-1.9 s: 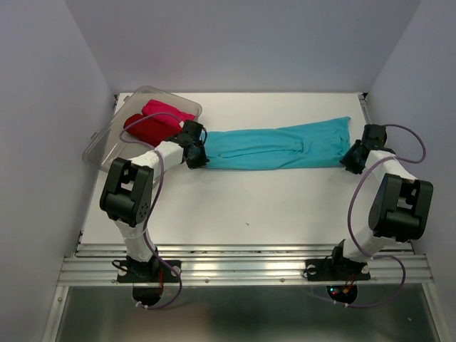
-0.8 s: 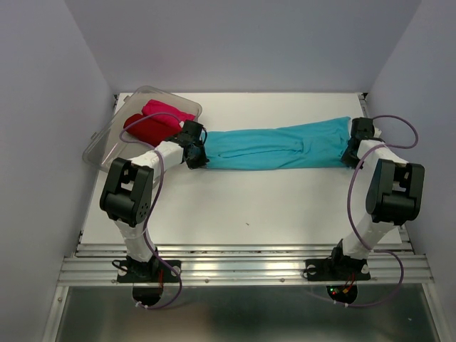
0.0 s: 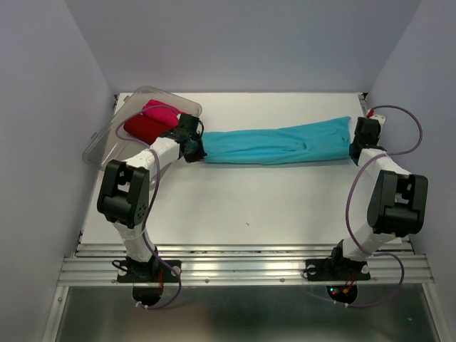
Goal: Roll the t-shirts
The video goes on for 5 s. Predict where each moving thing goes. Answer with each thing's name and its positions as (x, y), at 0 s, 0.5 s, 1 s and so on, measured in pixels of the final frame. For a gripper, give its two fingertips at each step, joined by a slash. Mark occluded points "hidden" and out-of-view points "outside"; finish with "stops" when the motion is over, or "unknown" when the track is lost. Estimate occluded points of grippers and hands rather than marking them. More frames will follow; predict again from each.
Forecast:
teal t-shirt: (279, 144) (279, 145) (280, 147) (280, 147) (279, 148) (281, 147) (282, 147) (279, 156) (274, 163) stops
robot's left gripper: (203, 159)/(203, 159) (203, 157)/(203, 157) (203, 160)/(203, 160) (202, 161)/(204, 160) (199, 159)/(207, 158) (207, 142)/(215, 141) (209, 151)/(216, 151) (241, 210)/(248, 214) (266, 206)/(273, 211) (242, 189)/(251, 193) (228, 202)/(242, 204)
robot's right gripper: (365, 153)/(365, 153) (364, 153)/(364, 153) (363, 155)/(368, 157) (350, 159)/(352, 161) (348, 166)/(350, 167) (351, 162)/(352, 163) (351, 160)/(353, 161) (324, 128)/(326, 128) (298, 116)/(305, 119) (312, 107)/(328, 114) (284, 183)/(298, 189)

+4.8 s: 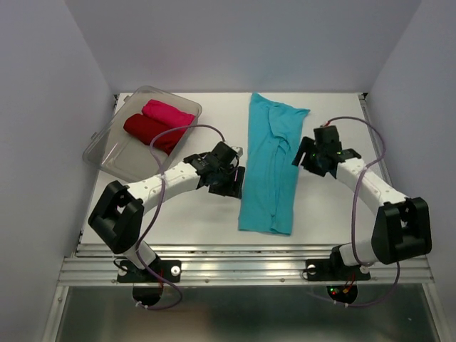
robot's left gripper: (226, 194)/(241, 197) (231, 216)/(243, 217) (234, 223)/(242, 224) (235, 228)/(241, 228) (240, 227)/(241, 227) (241, 227)/(241, 227) (240, 227)/(240, 227) (239, 222)/(242, 223) (236, 226)/(244, 226) (241, 227)/(241, 227) (240, 225)/(240, 225)
robot's right gripper: (293, 163)/(308, 170) (288, 199)/(300, 207) (285, 219)/(294, 224) (286, 225)/(292, 229) (286, 232)/(289, 234) (288, 233)/(288, 233) (289, 229)/(289, 229) stops

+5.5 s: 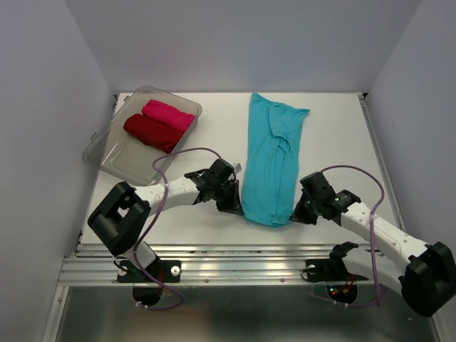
teal t-shirt: (274, 160) (274, 156) (274, 155) (274, 154) (274, 154) (274, 154) (274, 154) (270, 156) (262, 169) stops
robot's left gripper: (243, 213)/(243, 213) (245, 203)/(245, 203) (246, 198)/(246, 198) (243, 198)/(243, 198) (234, 182)/(243, 181) (252, 192)/(252, 192) (249, 198)/(249, 198) (245, 203)/(245, 203) (238, 222)/(238, 222) (231, 170)/(239, 171) (243, 124)/(252, 123)
robot's right gripper: (291, 218)/(291, 218) (292, 214)/(292, 214) (293, 208)/(293, 208) (293, 204)/(293, 204) (287, 187)/(299, 193) (290, 202)/(290, 202) (286, 200)/(286, 200) (280, 204)/(280, 204) (279, 220)/(279, 220) (285, 188)/(291, 191) (309, 168)/(317, 174)

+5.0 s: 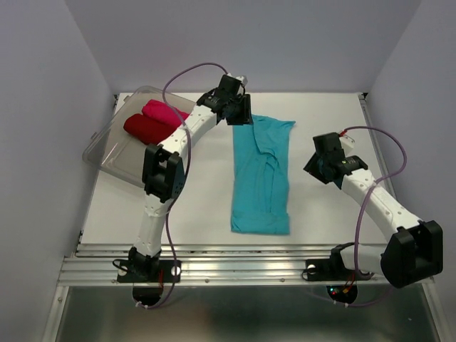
robot's left gripper: (243, 124)/(252, 123) (246, 121)/(257, 119) (250, 129)/(259, 128) (254, 130)/(262, 129) (252, 128)/(261, 127) (254, 128)/(259, 127) (255, 130)/(263, 129) (256, 130)/(262, 130) (259, 131)/(259, 131) (260, 117)/(260, 117) (253, 120)/(253, 120)

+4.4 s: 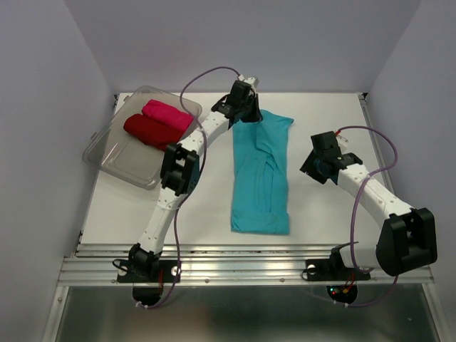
robot's left gripper: (261, 118)/(261, 118) (254, 119)/(254, 119) (250, 124)/(250, 124) (248, 124)/(248, 124) (246, 124)/(246, 124) (235, 130)/(246, 127) (251, 141)/(260, 140) (250, 150)/(258, 149) (252, 148)/(259, 147) (255, 147)/(255, 147) (253, 141)/(253, 141)

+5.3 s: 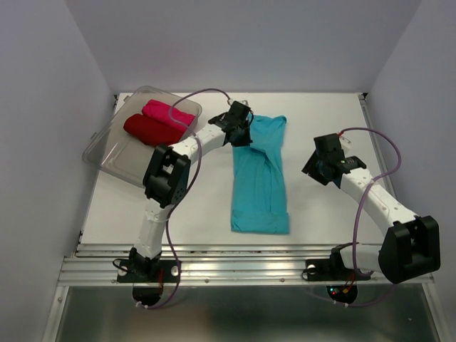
robot's left gripper: (248, 144)/(248, 144) (239, 150)/(248, 148) (240, 144)/(250, 142) (238, 144)/(248, 143) (231, 161)/(241, 159) (223, 175)/(234, 173) (226, 211)/(236, 210) (229, 223)/(237, 222) (231, 227)/(237, 226) (235, 227)/(235, 227) (235, 223)/(235, 223)
robot's right gripper: (306, 171)/(315, 176) (305, 172)/(314, 177) (291, 146)/(299, 150) (278, 123)/(280, 124) (271, 119)/(273, 120) (286, 113)/(290, 115) (284, 190)/(290, 192) (287, 225)/(293, 228) (284, 229)/(290, 232) (284, 231)/(286, 232) (285, 230)/(285, 230)

